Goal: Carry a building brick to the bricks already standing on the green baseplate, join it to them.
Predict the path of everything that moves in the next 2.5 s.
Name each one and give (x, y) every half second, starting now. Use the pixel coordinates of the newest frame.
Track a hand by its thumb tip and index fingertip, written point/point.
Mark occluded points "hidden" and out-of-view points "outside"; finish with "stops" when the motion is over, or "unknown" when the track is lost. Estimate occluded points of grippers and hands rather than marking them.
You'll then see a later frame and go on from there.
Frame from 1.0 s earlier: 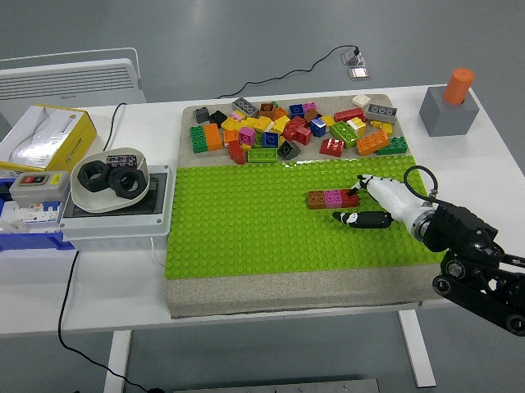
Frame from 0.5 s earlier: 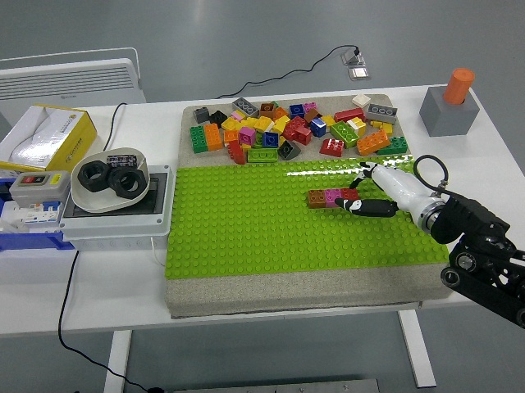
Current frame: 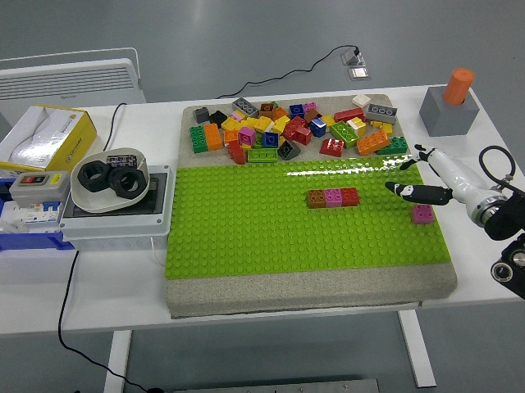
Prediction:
white and black robot hand: (386, 184)/(400, 169) (389, 201)/(399, 173) (384, 179)/(396, 160) (395, 170)/(408, 151) (394, 168)/(404, 150) (427, 183)/(436, 156)

